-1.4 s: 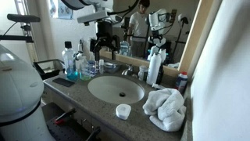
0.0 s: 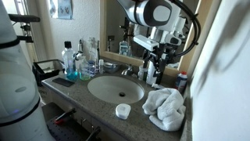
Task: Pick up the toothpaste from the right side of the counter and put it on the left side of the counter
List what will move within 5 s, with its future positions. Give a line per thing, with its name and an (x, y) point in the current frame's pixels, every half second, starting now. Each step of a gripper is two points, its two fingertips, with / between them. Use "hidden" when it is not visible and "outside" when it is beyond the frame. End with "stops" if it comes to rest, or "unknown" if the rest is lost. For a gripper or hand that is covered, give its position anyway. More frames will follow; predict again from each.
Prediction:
gripper: (155, 76)/(145, 68) (163, 77)/(158, 67) (171, 80)/(171, 71) (171, 83)/(175, 75) (165, 89)/(171, 81) (160, 88)/(168, 81) (159, 92)/(168, 86) (158, 91)/(167, 86) (159, 91)/(167, 87) (162, 90)/(165, 88) (165, 89)/(165, 89)

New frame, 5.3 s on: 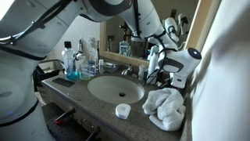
toothpaste tube: (166, 86) (158, 80) (150, 73) (140, 67) (127, 62) (115, 56) (111, 53) (110, 57) (110, 63) (111, 65) (111, 65)
gripper: (165, 89)/(166, 89) (165, 88)/(166, 87) (153, 77)/(154, 76) (136, 66)/(136, 65) (127, 63)/(128, 63) (114, 57)/(114, 56) (110, 53)/(110, 52) (109, 56)/(109, 56) (106, 60)/(107, 58) (108, 62)/(112, 55) (116, 59)/(120, 53)

